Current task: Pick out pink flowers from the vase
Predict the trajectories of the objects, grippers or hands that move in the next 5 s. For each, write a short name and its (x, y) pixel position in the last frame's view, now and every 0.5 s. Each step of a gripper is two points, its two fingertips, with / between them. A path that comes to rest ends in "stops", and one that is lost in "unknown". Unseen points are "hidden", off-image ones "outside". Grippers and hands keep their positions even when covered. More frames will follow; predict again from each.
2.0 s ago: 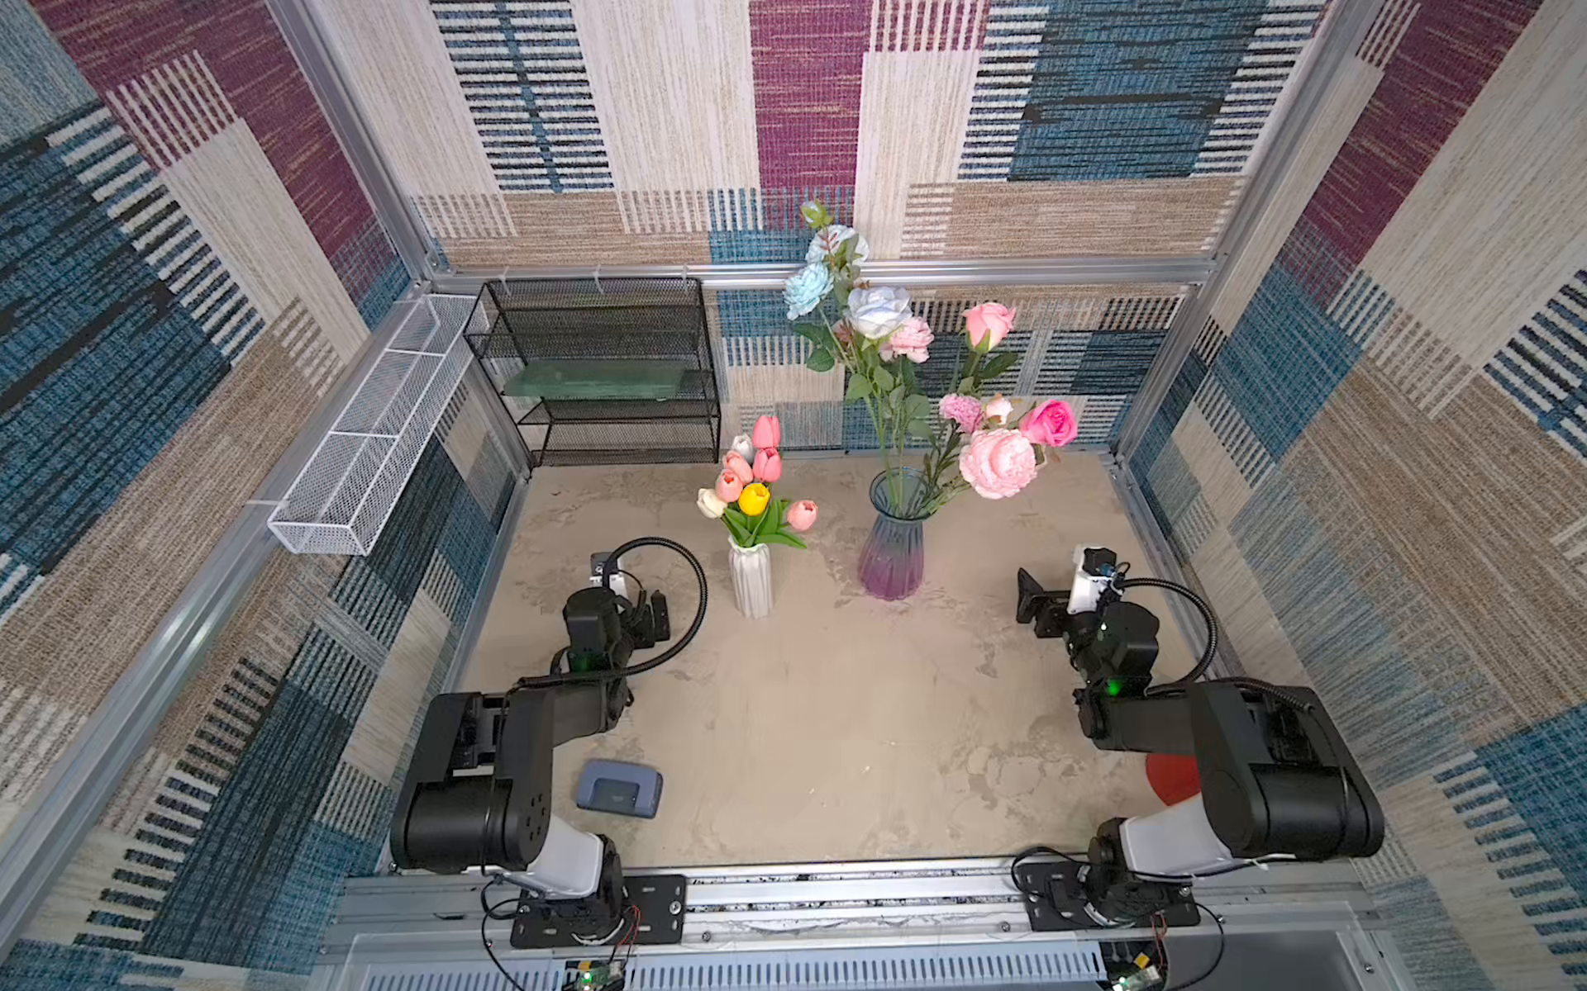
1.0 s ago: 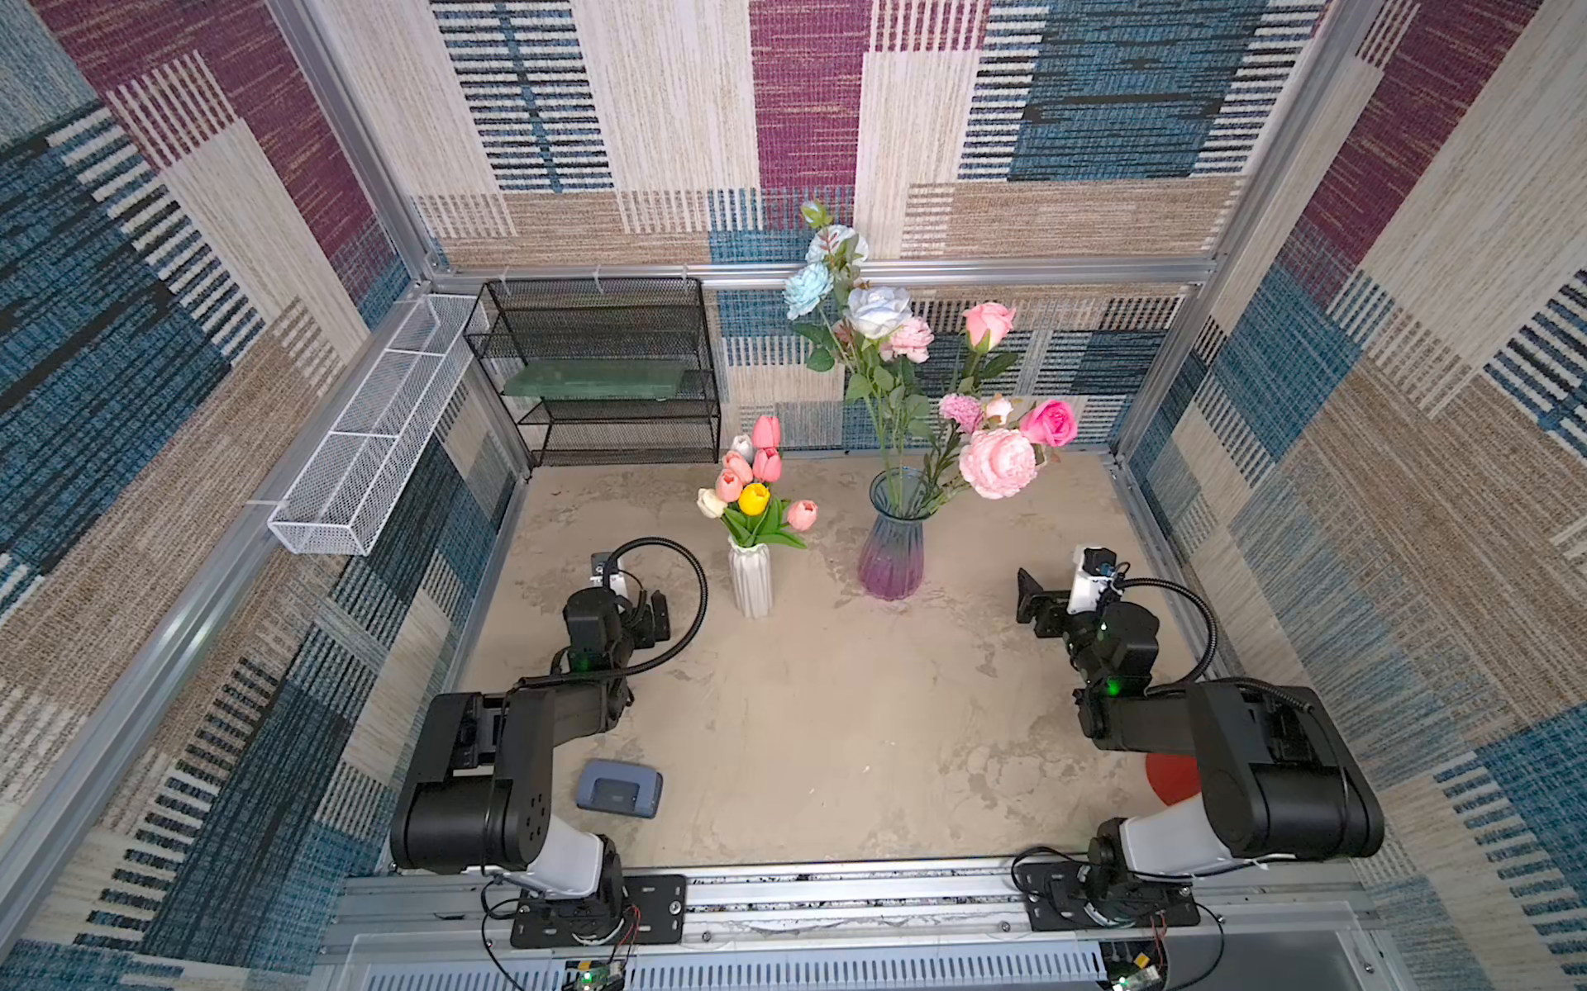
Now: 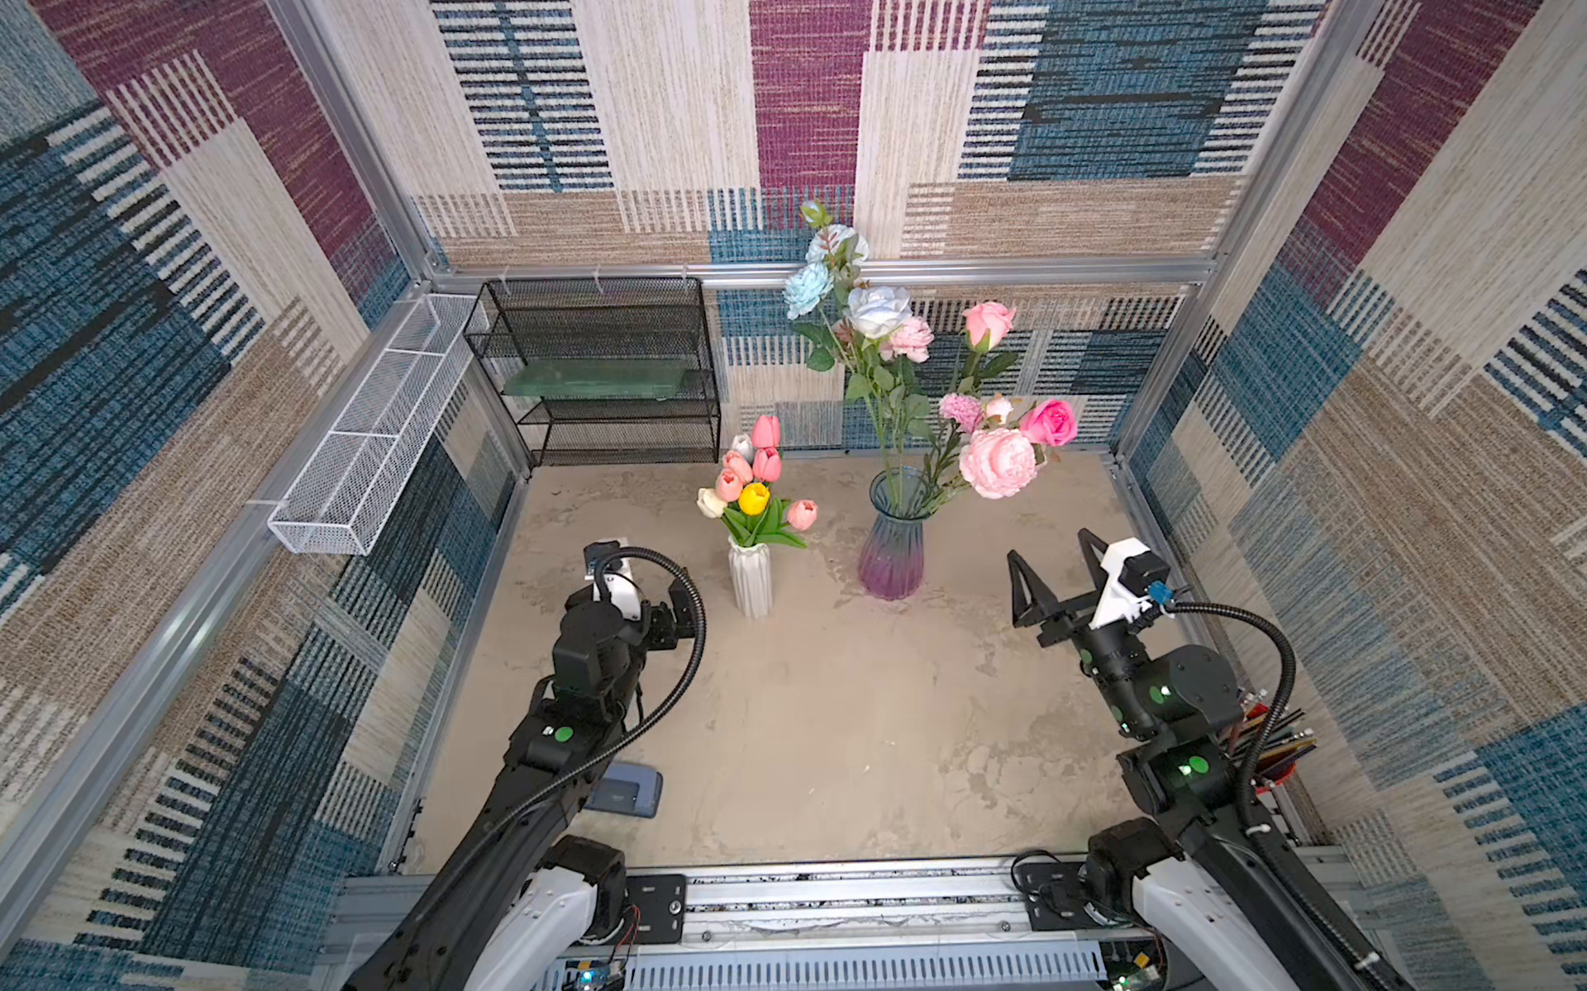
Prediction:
pale pink tulip: (776, 540) (776, 540) (776, 540) (776, 540) (776, 540) (776, 538) (774, 532) (783, 515) (812, 483) (856, 495) (893, 574)
robot's left gripper: (613, 577)/(683, 571) (608, 640)/(673, 619) (654, 690)/(716, 669) (642, 683)/(710, 679) (645, 683)/(712, 683) (645, 684)/(712, 684) (646, 684)/(713, 684) (646, 684)/(715, 684) (662, 667)/(728, 672) (704, 632)/(757, 651) (765, 671)/(806, 724)
robot's right gripper: (1012, 551)/(1078, 532) (946, 609)/(1002, 577) (829, 641)/(878, 596) (791, 594)/(819, 571) (781, 584)/(806, 562) (776, 531)/(797, 513) (776, 516)/(779, 514) (783, 495)/(785, 493) (811, 453)/(813, 450) (854, 461)/(857, 457) (908, 553)/(910, 550)

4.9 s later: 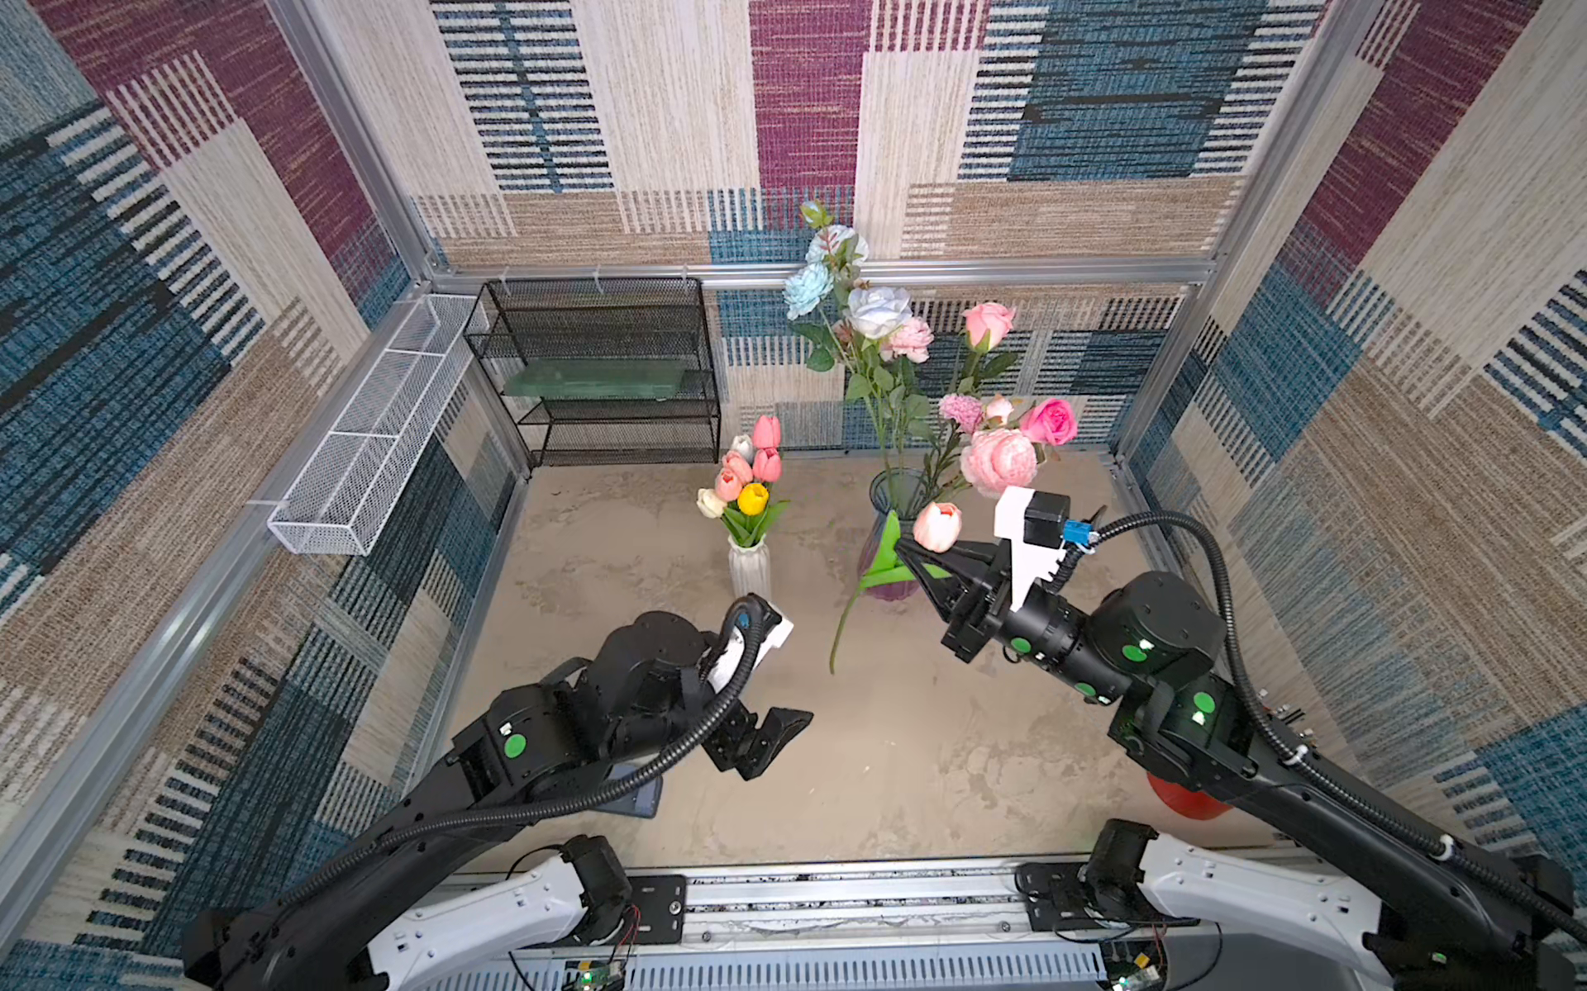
pale pink tulip: (890, 565) (915, 629) (923, 634) (903, 652) (828, 630) (816, 649) (812, 653) (805, 654) stops
robot's left gripper: (759, 662)/(807, 718) (831, 687)/(851, 747) (857, 713)/(857, 714) (841, 719)/(842, 721) (793, 717)/(795, 718) (813, 710)/(815, 710) (813, 707)/(814, 706) (804, 710)/(806, 709) (789, 705)/(799, 704) (779, 696)/(792, 694) (705, 675)/(725, 679)
robot's right gripper: (896, 542)/(898, 539) (925, 604)/(926, 602) (931, 610)/(932, 607) (958, 617)/(976, 581) (958, 613)/(990, 584) (924, 623)/(959, 600) (929, 625)/(966, 600) (927, 630)/(963, 604) (931, 633)/(967, 607) (919, 638)/(952, 611) (832, 595)/(852, 570)

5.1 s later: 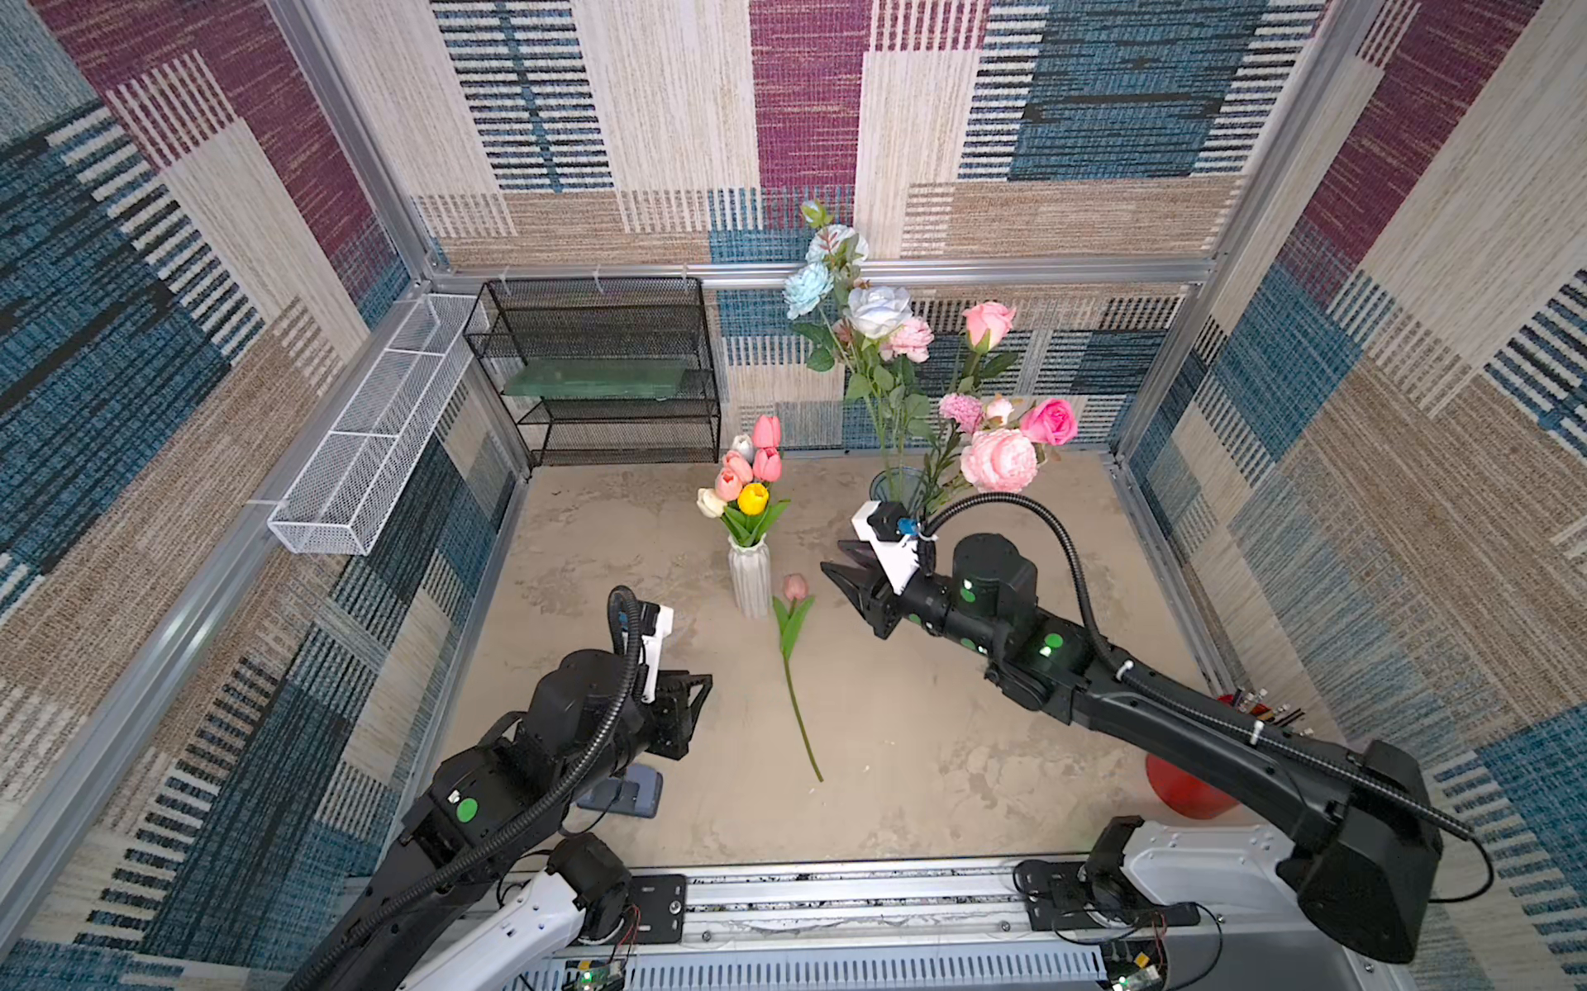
pink tulip: (759, 498) (759, 498) (758, 498) (759, 494) (770, 480) (780, 466) (805, 486) (845, 545) (855, 590) (856, 600) (858, 602)
robot's left gripper: (691, 677)/(712, 681) (666, 682)/(691, 689) (662, 679)/(686, 686) (662, 677)/(686, 683) (664, 677)/(688, 684) (664, 676)/(688, 682) (672, 677)/(700, 687) (730, 665)/(755, 686) (803, 669)/(820, 704) (816, 666)/(816, 667) (824, 670)/(826, 674)
robot's right gripper: (824, 566)/(841, 547) (795, 498)/(806, 487) (766, 498)/(776, 486) (754, 494)/(762, 482) (767, 486)/(769, 483) (777, 449)/(780, 446) (801, 406)/(802, 403) (862, 480)/(864, 476) (863, 565)/(864, 562) stops

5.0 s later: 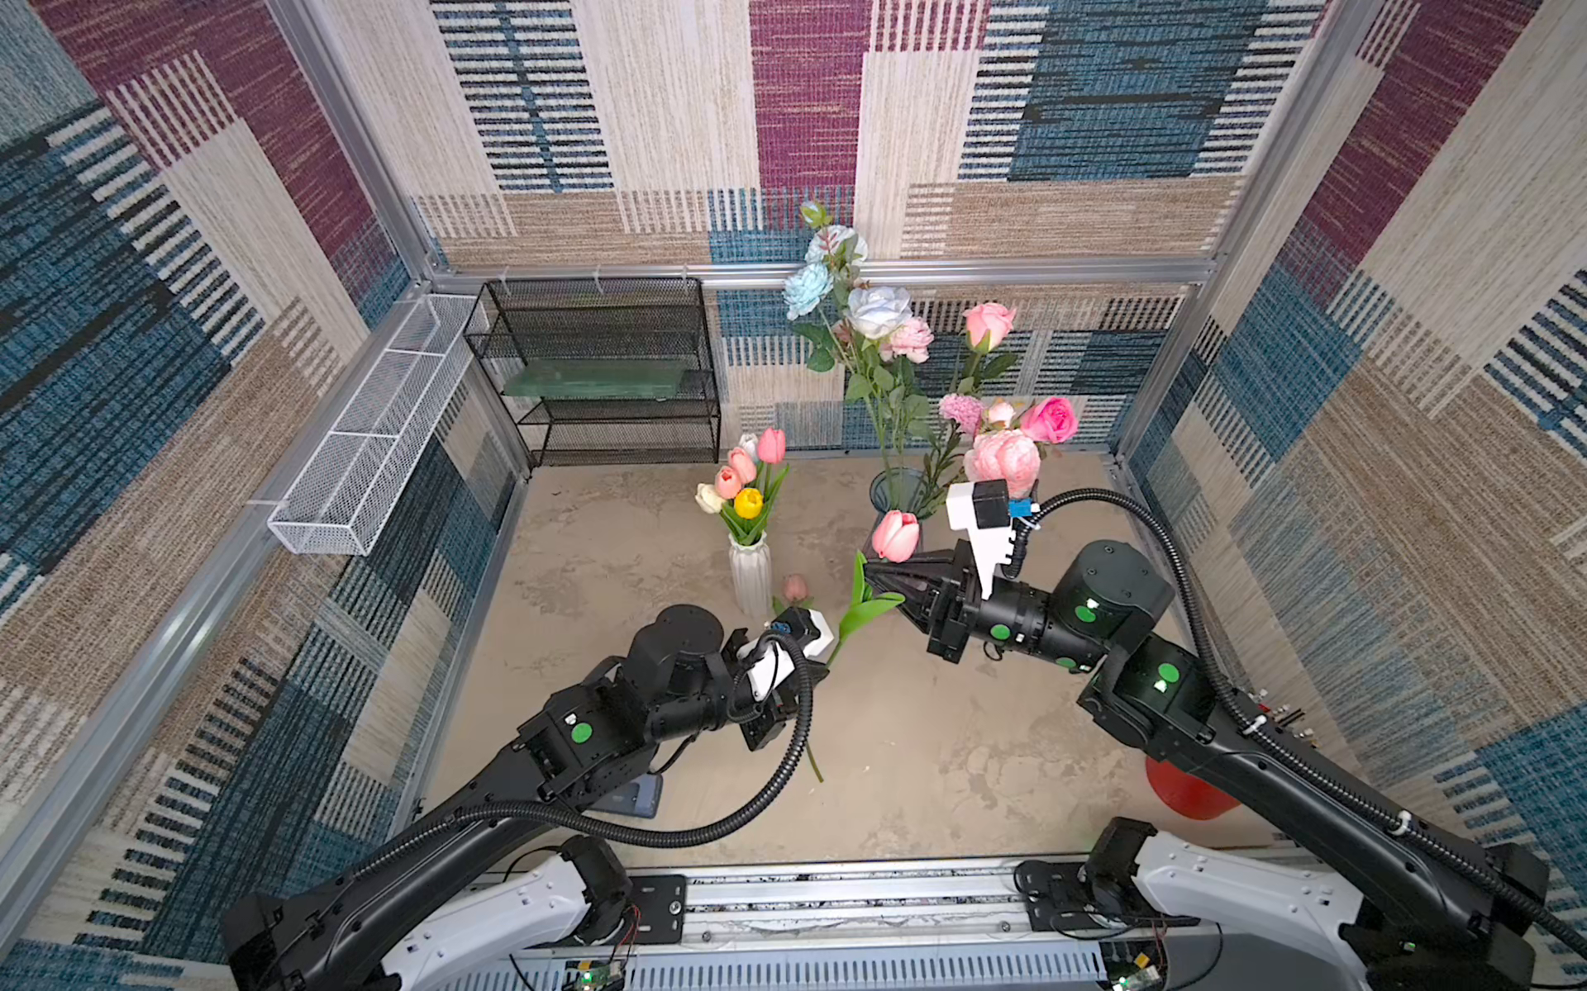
pink tulip: (858, 602) (858, 605) (847, 597) (835, 565) (828, 550) (826, 552) (808, 566) (838, 605) (853, 622) (816, 619) (805, 628)
robot's left gripper: (824, 670)/(825, 673) (830, 667)/(830, 668) (833, 678)/(834, 680) (857, 650)/(858, 652) (867, 648)/(867, 650) (868, 655)/(869, 657) (811, 649)/(823, 682) (704, 670)/(729, 694) (687, 683)/(716, 706) stops
robot's right gripper: (863, 571)/(864, 569) (860, 574)/(860, 571) (885, 585)/(901, 552) (888, 713)/(893, 661) (866, 729)/(864, 680) (853, 711)/(853, 709) (857, 684)/(858, 681) (875, 716)/(877, 715) (873, 722)/(875, 722) (833, 705)/(835, 705) (821, 716)/(828, 715)

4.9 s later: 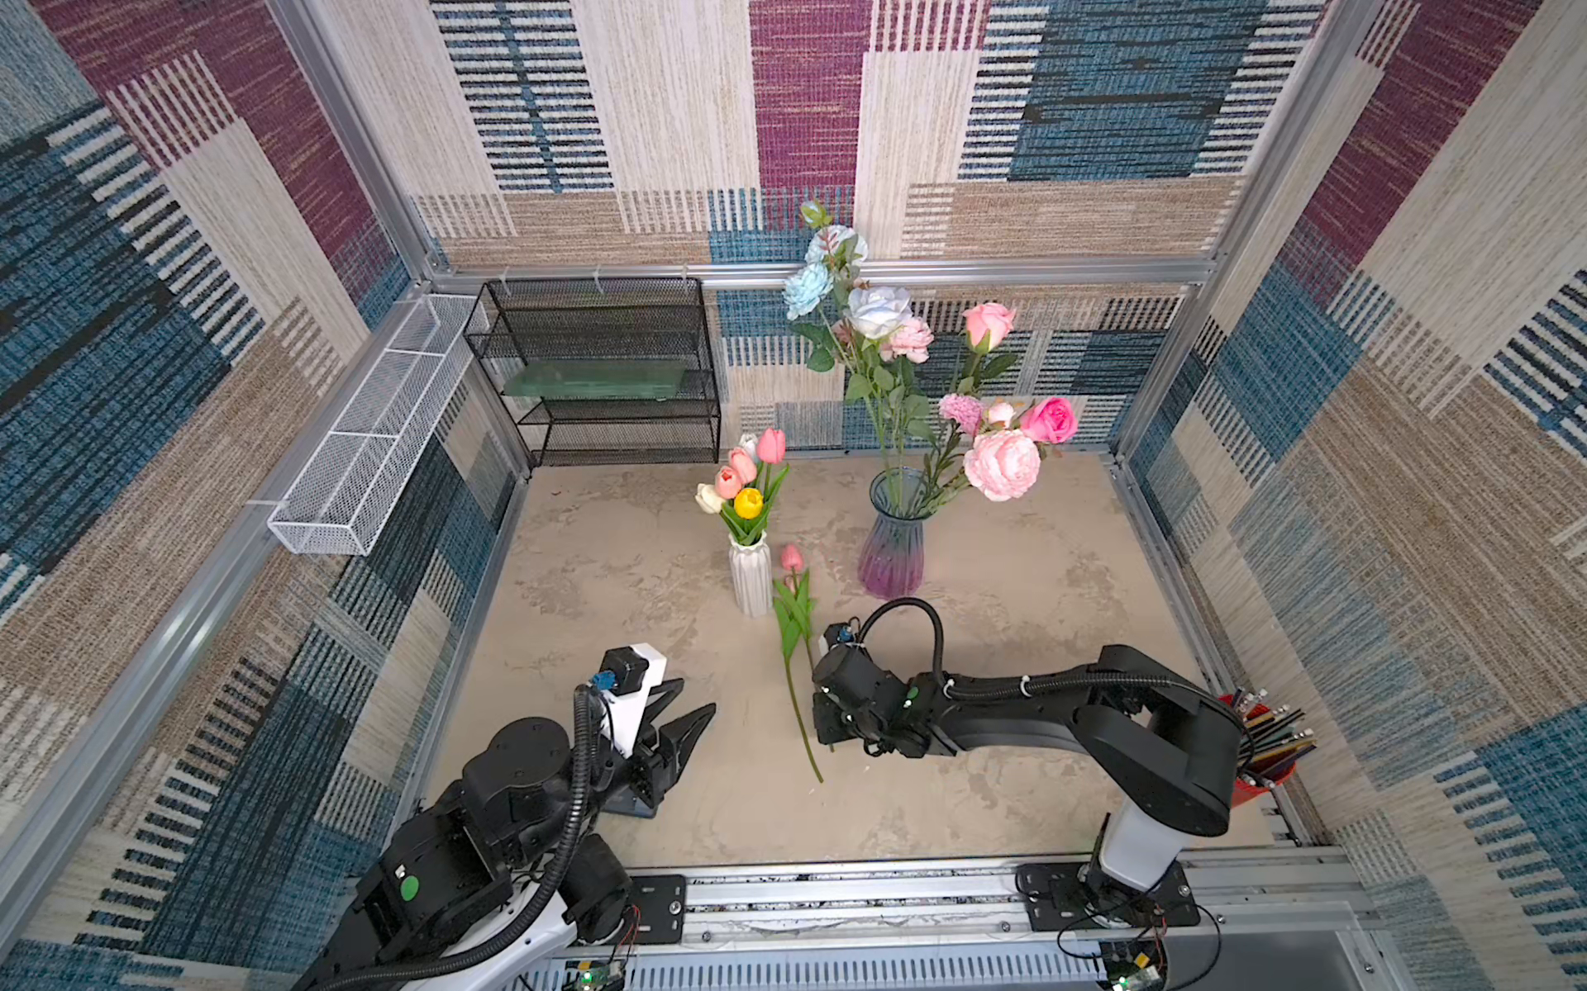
pale pink tulip: (793, 654) (793, 654) (796, 656) (804, 674) (808, 685) (808, 685) (808, 675) stops
pink tulip: (806, 627) (803, 632) (799, 632) (810, 642) (819, 634) (826, 653) (818, 652) (813, 639) (813, 641) (816, 654) (812, 663)
robot's right gripper: (821, 713)/(826, 712) (815, 731)/(823, 729) (817, 714)/(819, 714) (837, 727)/(838, 727) (845, 726)/(847, 726) (852, 750)/(853, 750) (833, 746)/(834, 746) (833, 725)/(834, 725) (840, 706)/(842, 706) (846, 743)/(848, 742) (828, 730)/(843, 724)

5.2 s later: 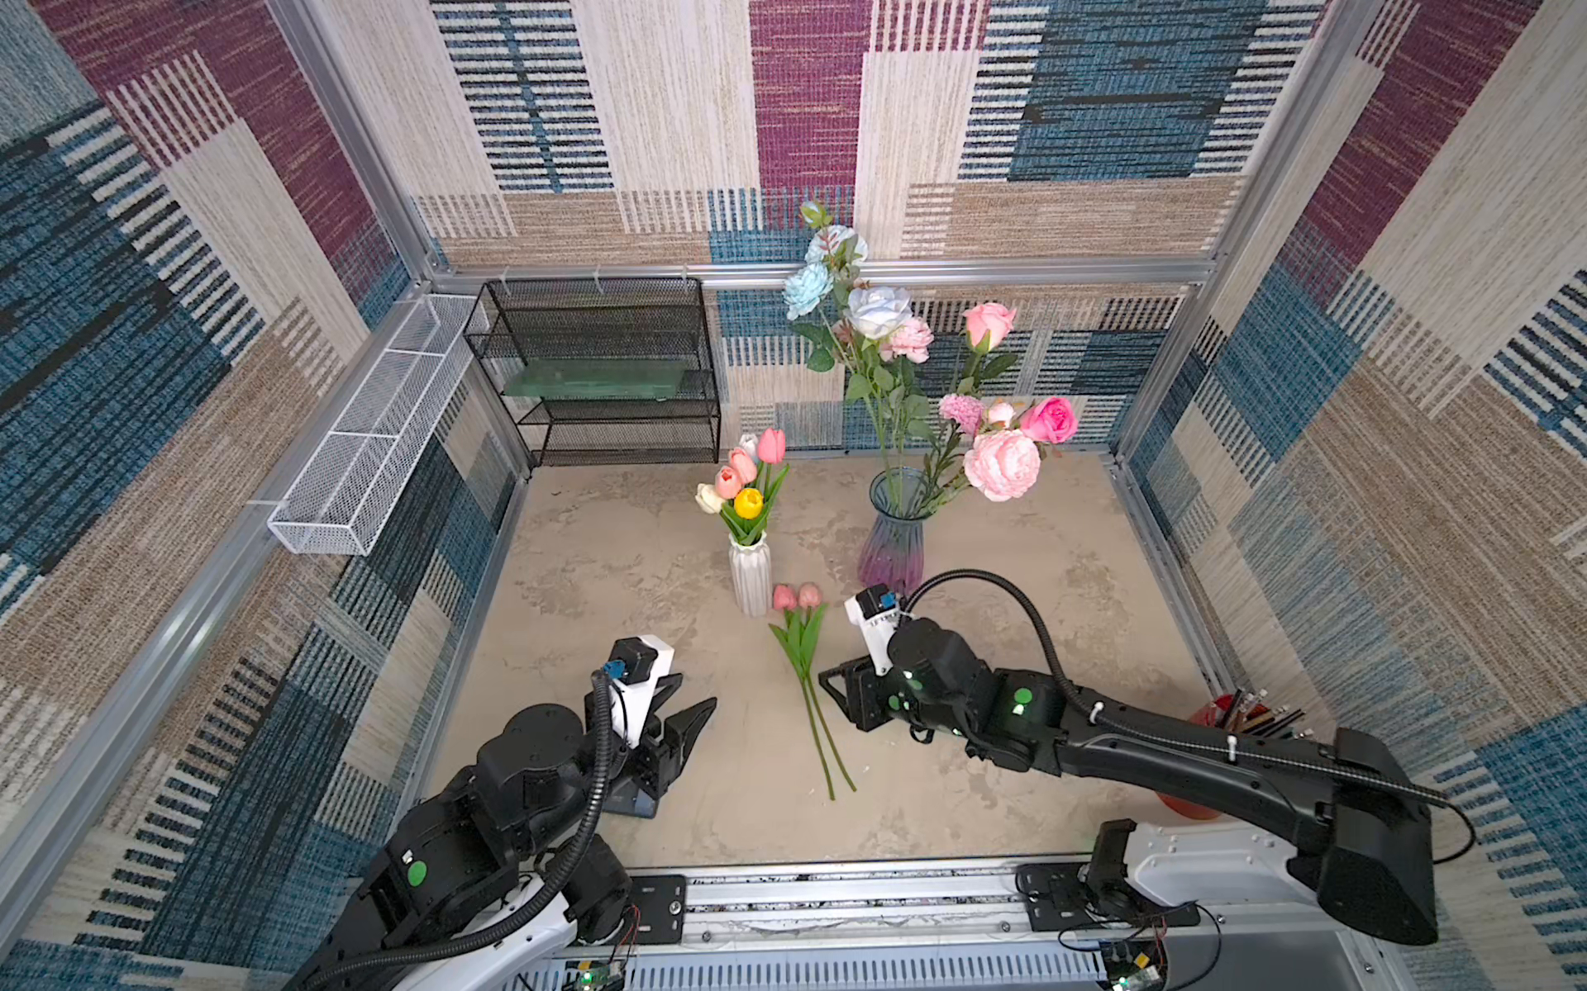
pink tulip: (761, 505) (761, 505) (761, 505) (761, 504) (761, 496) (761, 482) (775, 444) (817, 419) (855, 527) (878, 608) (885, 622)
robot's left gripper: (683, 679)/(714, 701) (696, 676)/(727, 699) (696, 684)/(725, 710) (696, 688)/(725, 714) (697, 686)/(726, 712) (696, 686)/(725, 712) (695, 686)/(724, 712) (704, 676)/(733, 705) (745, 642)/(775, 680) (811, 669)/(826, 704) (831, 695)/(831, 696)
robot's right gripper: (821, 680)/(842, 672) (808, 518)/(818, 512) (761, 492)/(773, 485) (766, 483)/(779, 475) (758, 469)/(761, 467) (759, 445)/(762, 443) (769, 400)/(772, 398) (825, 347)/(828, 344) (857, 494)/(859, 491) (884, 574)/(885, 570) (893, 573)/(894, 570)

